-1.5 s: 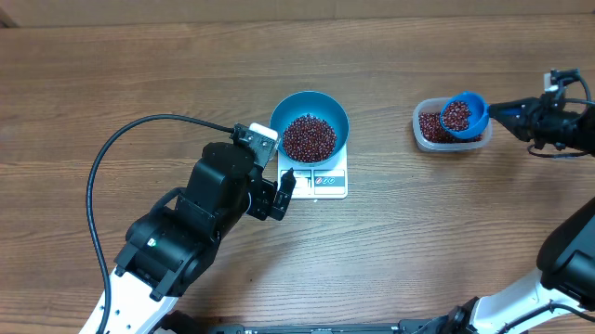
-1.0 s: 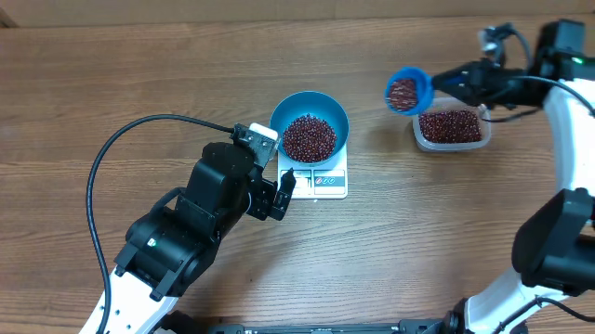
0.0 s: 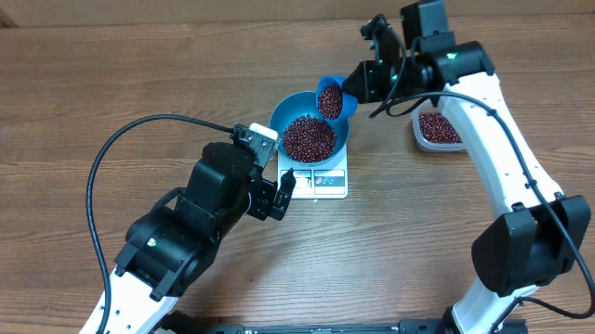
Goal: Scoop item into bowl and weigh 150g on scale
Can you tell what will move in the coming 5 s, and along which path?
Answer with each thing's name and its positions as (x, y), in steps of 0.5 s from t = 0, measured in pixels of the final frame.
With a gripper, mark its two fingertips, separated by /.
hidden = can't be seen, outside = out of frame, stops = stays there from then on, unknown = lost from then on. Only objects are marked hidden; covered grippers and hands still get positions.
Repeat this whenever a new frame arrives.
blue measuring scoop: (341, 96) (330, 106) (319, 116) (319, 116) (319, 116) (318, 115) (315, 112) (314, 111) (314, 110) hidden hidden
robot's right gripper: (345, 88)/(345, 88) (322, 105)/(322, 105) (321, 105)/(321, 105) (322, 105)/(322, 105) (322, 105)/(322, 105) (322, 105)/(322, 105) (320, 107)/(320, 107) (321, 109)/(321, 109) (317, 108)/(317, 108) (333, 67)/(333, 67) (460, 61)/(460, 61)

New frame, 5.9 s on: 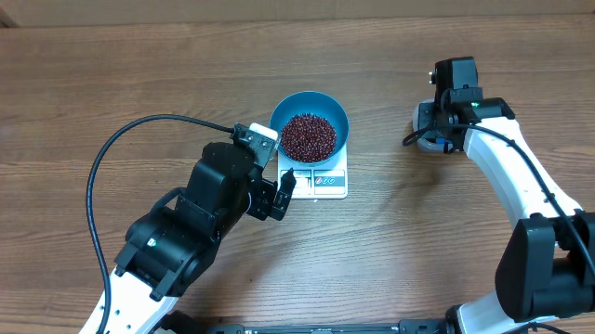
blue measuring scoop: (441, 133) (447, 127) (454, 121) (462, 114) (455, 106) (425, 99) (375, 101) (346, 101) (342, 96) stops
robot's right gripper: (437, 122)/(437, 122) (436, 118)/(436, 118) (456, 116)/(456, 116) (462, 106)/(462, 106) (479, 103)/(479, 103) (456, 98)/(456, 98) (368, 101)/(368, 101) (342, 106)/(342, 106) (345, 99)/(345, 99) stops

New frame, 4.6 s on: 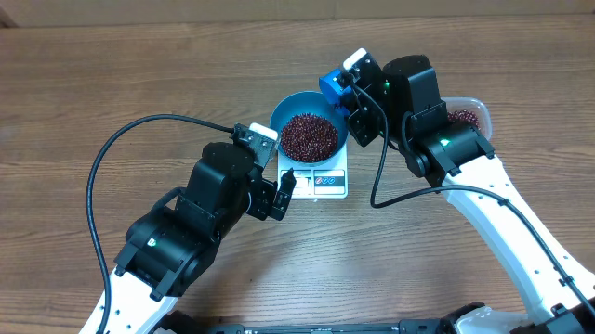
blue measuring scoop: (342, 96) (342, 96) (339, 100) (335, 104) (329, 110) (319, 117) (311, 123) (310, 120) (309, 118) (310, 112) (332, 90)
robot's right gripper: (345, 98)/(345, 98) (345, 98)/(345, 98) (344, 99)/(344, 99) (361, 91)/(361, 91) (317, 117)/(317, 117) (311, 128)/(311, 127) (315, 125)/(315, 125) (305, 125)/(305, 125) (314, 113)/(314, 113) (314, 110)/(314, 110) (329, 91)/(329, 91)

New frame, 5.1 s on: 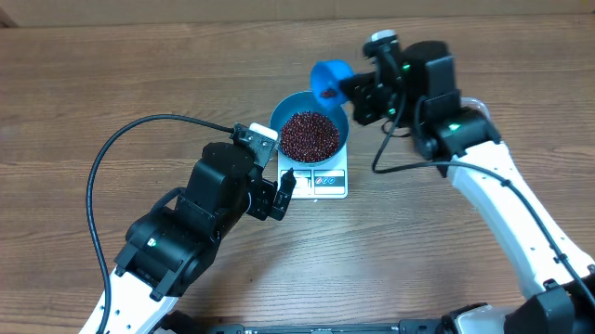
blue measuring scoop: (337, 84) (416, 77) (464, 92) hidden (450, 120) (450, 122) (450, 126) (451, 130) stops
robot's right gripper: (347, 83)/(347, 83) (429, 72)/(430, 72) (474, 93)/(474, 93) (460, 102)/(460, 102) (466, 102)/(466, 102) (445, 93)/(463, 132) (452, 113)/(478, 152) (490, 101)/(525, 142) (469, 136)/(526, 145) (465, 134)/(522, 141) (465, 134)/(522, 141)

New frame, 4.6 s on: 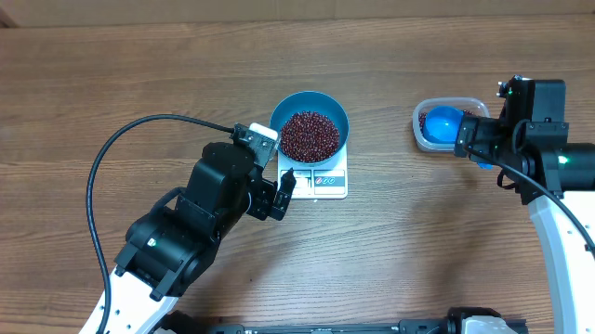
robot's left gripper: (239, 151)/(290, 173) (239, 151)/(290, 173) (239, 151)/(290, 173) (239, 151)/(290, 173) (239, 151)/(290, 173) (239, 151)/(290, 173) (234, 173)/(281, 192) (218, 189)/(265, 207) (211, 203)/(258, 219) (201, 205)/(248, 216) (206, 198)/(251, 210)

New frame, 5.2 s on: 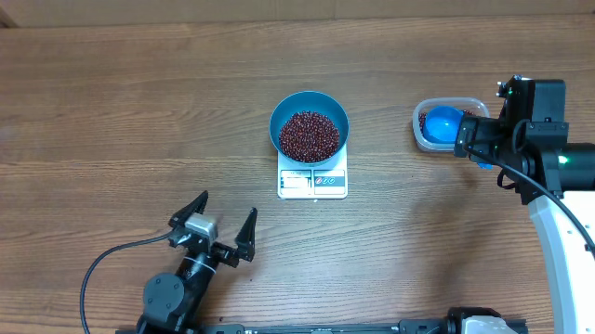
robot's left gripper: (209, 193)/(254, 209) (220, 193)/(263, 221) (185, 191)/(234, 204) (176, 192)/(226, 201) (176, 191)/(226, 200) (170, 192)/(220, 199) stops
robot's right gripper: (465, 134)/(522, 141) (465, 134)/(522, 141) (465, 134)/(522, 141) (465, 134)/(522, 141) (465, 134)/(522, 141) (465, 134)/(522, 141) (465, 134)/(522, 141) (465, 134)/(522, 141) (465, 134)/(522, 141) (470, 96)/(530, 104) (461, 124)/(517, 127)

